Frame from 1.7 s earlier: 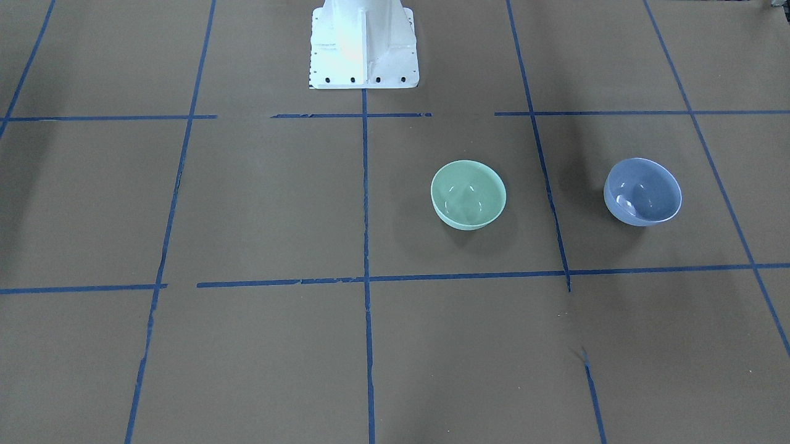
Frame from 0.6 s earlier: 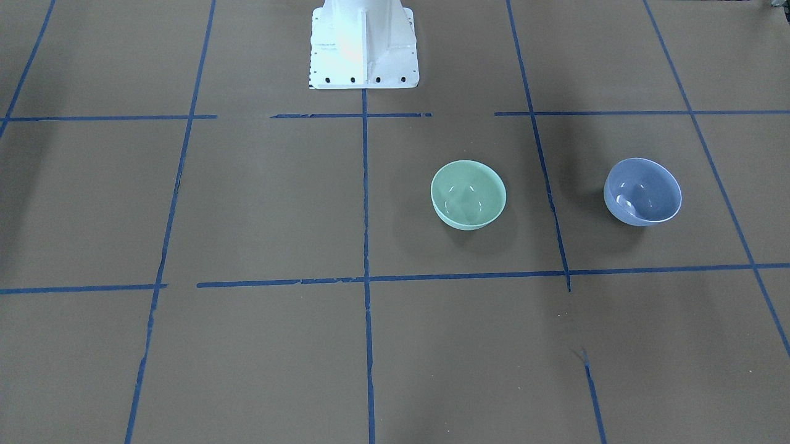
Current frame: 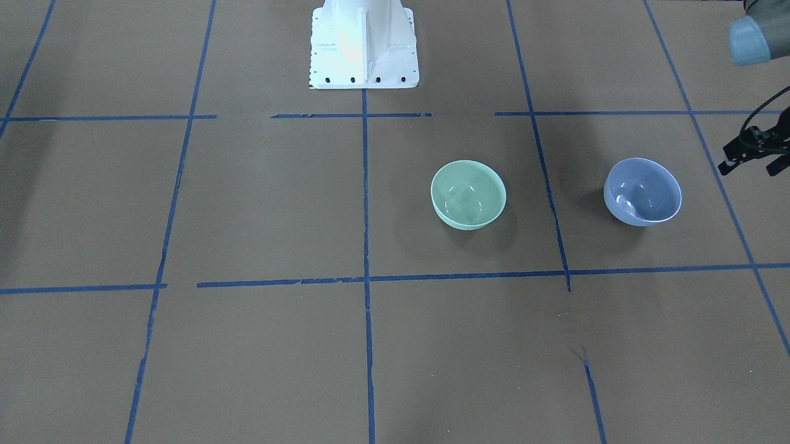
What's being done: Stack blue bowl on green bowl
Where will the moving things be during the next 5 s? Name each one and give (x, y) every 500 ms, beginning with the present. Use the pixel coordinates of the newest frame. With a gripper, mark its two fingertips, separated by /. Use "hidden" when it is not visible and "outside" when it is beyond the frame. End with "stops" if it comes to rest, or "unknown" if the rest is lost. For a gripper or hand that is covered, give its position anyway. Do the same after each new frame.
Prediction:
blue bowl: (642, 192) (642, 192) (642, 192) (647, 190) (680, 172) (713, 155) (741, 142) (682, 145) (587, 154) (504, 163) (492, 173)
robot's left gripper: (768, 171)/(723, 170) (716, 188)/(677, 187) (689, 191)/(653, 190) (675, 193)/(658, 193) (687, 186)/(685, 186) (758, 159)/(755, 159) outside (711, 137)/(709, 137) (597, 153)/(595, 153) (532, 165)/(531, 165) (506, 174)/(504, 174)

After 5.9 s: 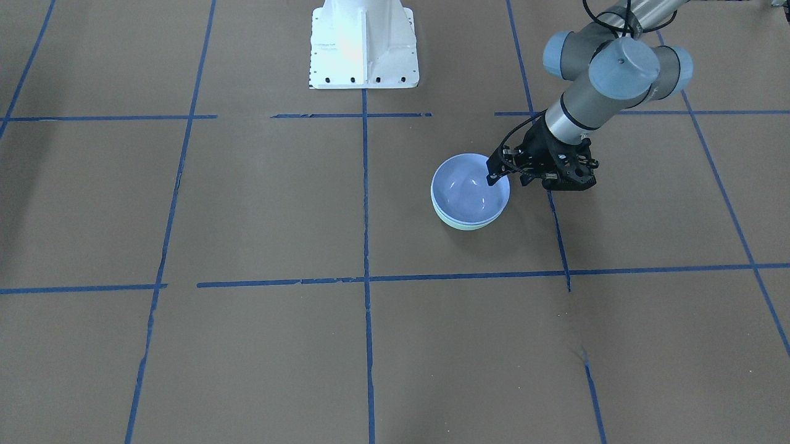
robot's left gripper: (521, 181)/(492, 180) (547, 183)/(508, 177) (635, 196)/(585, 183) (776, 202)/(719, 190) outside outside outside stops

